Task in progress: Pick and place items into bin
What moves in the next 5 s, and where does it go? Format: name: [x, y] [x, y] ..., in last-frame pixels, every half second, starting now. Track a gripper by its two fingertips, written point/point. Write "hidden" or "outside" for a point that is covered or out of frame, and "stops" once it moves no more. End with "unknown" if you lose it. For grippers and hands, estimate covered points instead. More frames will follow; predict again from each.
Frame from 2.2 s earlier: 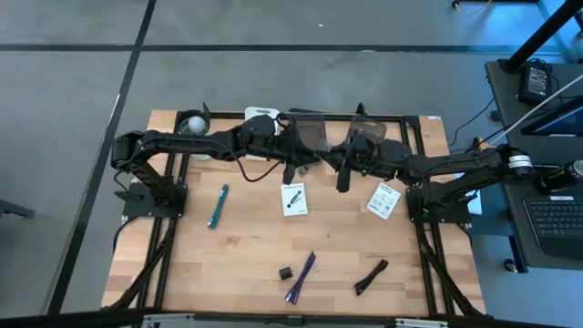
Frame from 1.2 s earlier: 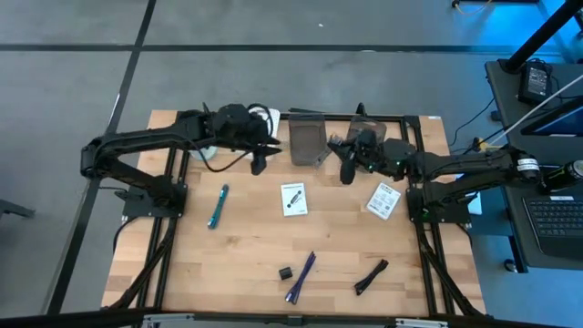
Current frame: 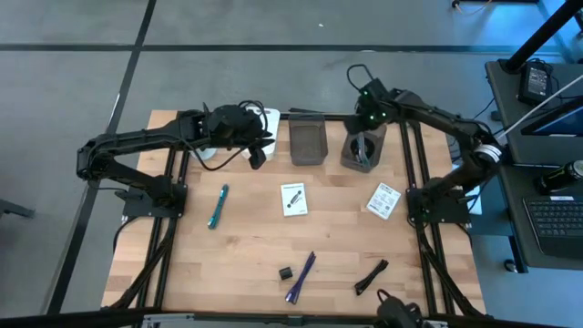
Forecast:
robot's left gripper: [271, 135]/[274, 140] [270, 132]/[273, 136] [270, 132]/[273, 136] [270, 132]/[273, 136] [275, 137]/[278, 142] [282, 156]/[283, 159] [292, 177]/[292, 177] [303, 217]/[303, 217] [298, 250]/[298, 254] [291, 259]/[294, 272] [284, 264]/[288, 279]
robot's right gripper: [357, 128]/[358, 128] [356, 138]/[357, 137] [354, 138]/[358, 137] [360, 129]/[365, 127] [356, 136]/[358, 135] [351, 172]/[351, 172] [370, 204]/[370, 204] [375, 235]/[375, 235] stops

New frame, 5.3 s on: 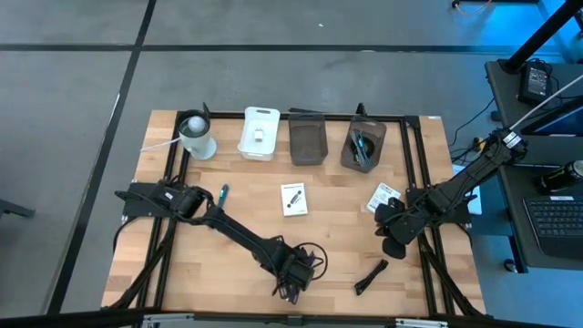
robot's left gripper: [285, 264]/[288, 275] [287, 265]/[289, 274] [291, 241]/[293, 250] [275, 179]/[275, 188] [262, 135]/[264, 142] [260, 125]/[262, 131] [261, 126]/[264, 134] [262, 126]/[265, 134] [264, 119]/[266, 124] [275, 134]/[275, 134] [289, 171]/[289, 171]
robot's right gripper: [377, 235]/[377, 235] [376, 235]/[376, 235] [376, 235]/[376, 235] [372, 232]/[372, 232] [366, 221]/[366, 221] [363, 216]/[363, 215] stops

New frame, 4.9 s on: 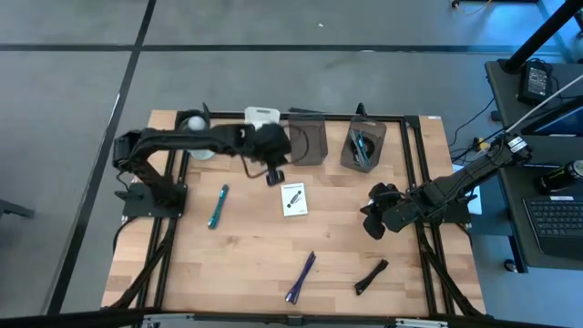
white leaflet with text: [383, 200] [383, 200] [383, 200] [383, 200] [383, 200] [369, 205] [355, 210] [355, 210] stops
robot's left gripper: [287, 161]/[287, 161] [288, 203]/[288, 203] [291, 212]/[291, 212] [306, 211]/[306, 211] [307, 207]/[307, 207] [308, 202]/[308, 202] [330, 200]/[330, 200] [343, 197]/[343, 198] [341, 193]/[343, 198] [340, 202]/[342, 206] [341, 203]/[343, 206]
robot's right gripper: [361, 211]/[361, 211] [361, 211]/[361, 211] [369, 212]/[369, 212] [386, 213]/[386, 212] [388, 207]/[388, 207] [363, 215]/[363, 215] [363, 209]/[363, 209] [376, 207]/[378, 206] [366, 217]/[370, 216] stops

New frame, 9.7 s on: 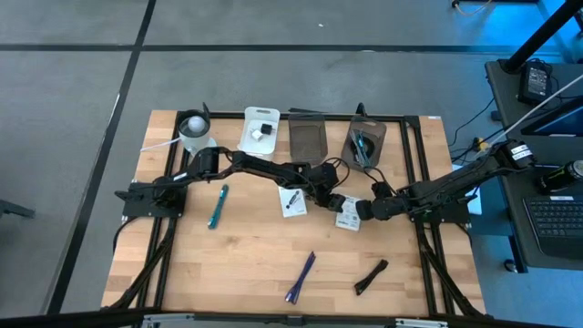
white leaflet with text: [349, 213] [350, 213] [351, 213] [351, 211] [345, 180] [340, 148] [323, 131] [303, 127] [305, 134] [303, 143] [306, 145]
robot's left gripper: [336, 209]/[342, 212] [339, 210]/[345, 212] [343, 211]/[346, 212] [344, 209]/[345, 210] [344, 201]/[345, 201] [344, 161]/[345, 161] [302, 121]/[303, 122] [297, 128]/[298, 129] [302, 131]/[303, 132] [303, 129]/[307, 130] [307, 124]/[311, 125]
robot's right gripper: [362, 212]/[366, 211] [362, 212]/[366, 211] [361, 212]/[365, 212] [361, 213]/[365, 212] [364, 209]/[367, 208] [365, 208]/[368, 208] [364, 203]/[367, 203] [361, 201]/[364, 201] [358, 203]/[361, 203] [357, 196]/[361, 196] [353, 188]/[357, 186]

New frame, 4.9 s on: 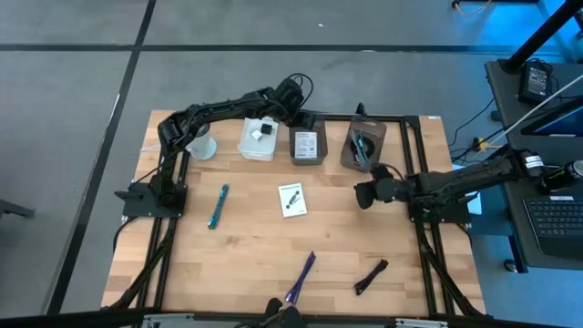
black bundled cable: [371, 277] [371, 277] [371, 277] [371, 277] [371, 277] hidden hidden hidden hidden [363, 181] hidden
robot's left gripper: [307, 125]/[312, 126] [307, 121]/[307, 121] [303, 153]/[303, 153] [277, 176]/[277, 176] [251, 196]/[251, 196] [246, 204]/[246, 204] [246, 204]/[246, 205] [246, 205]/[246, 205] [247, 202]/[247, 202] [251, 198]/[251, 198] [252, 189]/[252, 189]
robot's right gripper: [354, 187]/[357, 185] [354, 186]/[357, 184] [352, 183]/[355, 179] [356, 179]/[357, 174] [369, 211]/[368, 204] [382, 256]/[379, 246] [383, 287]/[373, 268] [376, 282]/[374, 277] [373, 270]/[373, 267] [356, 187]/[358, 185] [359, 141]/[361, 140]

